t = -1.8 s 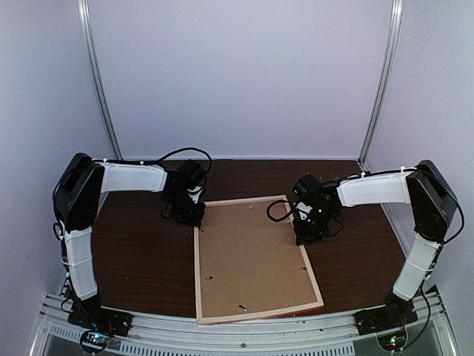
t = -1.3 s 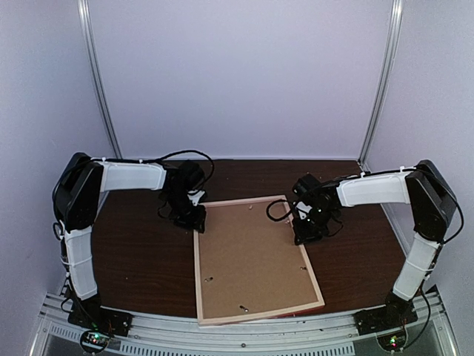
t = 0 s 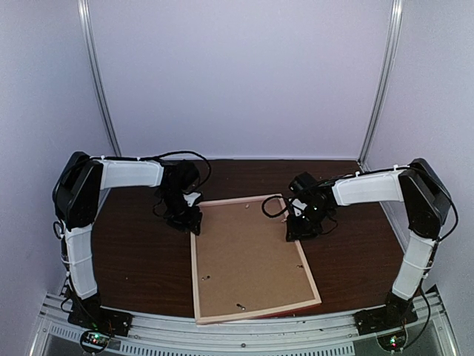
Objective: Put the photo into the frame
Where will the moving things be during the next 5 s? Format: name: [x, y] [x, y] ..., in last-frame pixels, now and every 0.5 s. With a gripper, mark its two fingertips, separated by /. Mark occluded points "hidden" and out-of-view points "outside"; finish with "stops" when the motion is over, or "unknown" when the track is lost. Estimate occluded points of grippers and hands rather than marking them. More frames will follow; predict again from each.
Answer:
robot's left gripper: [184, 231]/[198, 234] [183, 229]/[195, 233] [181, 226]/[194, 229] [182, 222]/[195, 226] [186, 221]/[199, 225] [189, 223]/[202, 226] [189, 225]/[202, 228] [188, 230]/[201, 233] stops

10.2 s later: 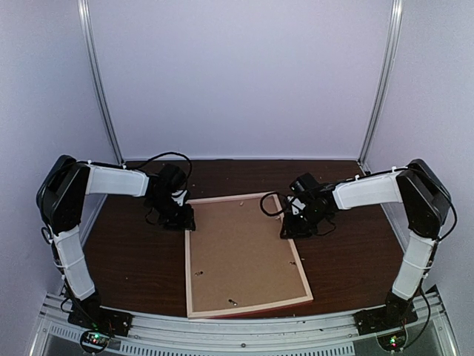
wooden picture frame: [242, 254] [241, 254] [241, 254] [241, 254] [241, 254] [243, 253] [251, 252] stops
robot's left gripper: [182, 230]/[195, 229] [183, 231]/[192, 231] [185, 231]/[190, 231] [184, 231]/[196, 229] [179, 238]/[195, 237] [181, 256]/[200, 258] [185, 260]/[204, 263] [192, 262]/[211, 267] [193, 263]/[212, 269] [198, 271]/[214, 277] [198, 272]/[210, 277]
robot's right gripper: [281, 237]/[290, 237] [280, 237]/[289, 237] [280, 237]/[289, 237] [280, 236]/[289, 236] [280, 235]/[289, 236] [286, 231]/[294, 233] [296, 229]/[304, 232] stops

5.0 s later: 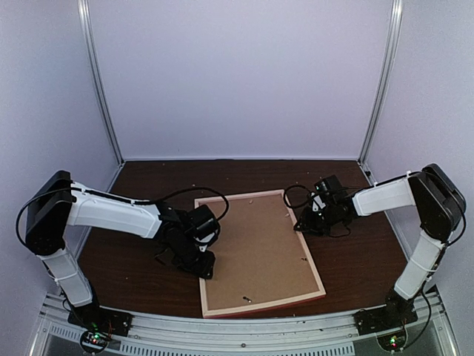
wooden picture frame: [254, 252] [254, 252] [254, 252] [254, 252] [254, 252] [254, 252] [254, 252] [254, 252] [254, 252] [250, 241] [241, 234]
robot's left gripper: [198, 272]/[211, 277] [198, 273]/[207, 276] [195, 272]/[211, 276] [190, 261]/[207, 263] [183, 223]/[203, 224] [189, 199]/[208, 205] [206, 190]/[217, 199] [214, 195]/[220, 201] [215, 198]/[219, 202] [197, 200]/[201, 203] [165, 222]/[170, 224]
robot's right gripper: [296, 229]/[303, 231] [296, 229]/[303, 231] [296, 229]/[303, 231] [295, 229]/[303, 231] [295, 226]/[302, 227] [288, 215]/[298, 215] [296, 219]/[308, 219] [301, 228]/[312, 228] [300, 230]/[312, 230] [303, 225]/[315, 226] [306, 226]/[321, 227]

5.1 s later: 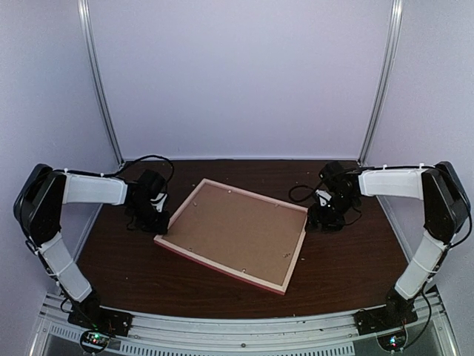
wooden picture frame: [238, 233] [244, 238] [251, 241] stops
robot's left gripper: [161, 232]/[167, 233] [175, 267]/[182, 269] [163, 250]/[185, 257] [171, 232]/[192, 236] [183, 224]/[203, 227] [186, 222]/[199, 224] [187, 227]/[196, 228] [187, 227]/[193, 228] [187, 226]/[194, 227] [186, 227]/[199, 228] [185, 234]/[191, 234]
robot's right gripper: [306, 230]/[321, 231] [307, 236]/[322, 238] [314, 234]/[321, 234] stops

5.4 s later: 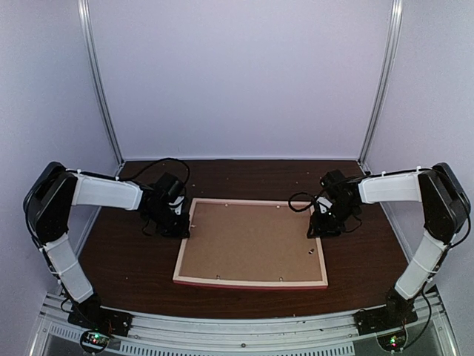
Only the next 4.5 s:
robot's right gripper: [308, 236]/[319, 236] [307, 250]/[322, 250] [308, 253]/[321, 253] [311, 252]/[321, 252] [313, 253]/[321, 252] [314, 253]/[320, 252] [311, 251]/[319, 251] [312, 251]/[320, 251] [313, 250]/[320, 249] [314, 247]/[320, 246]

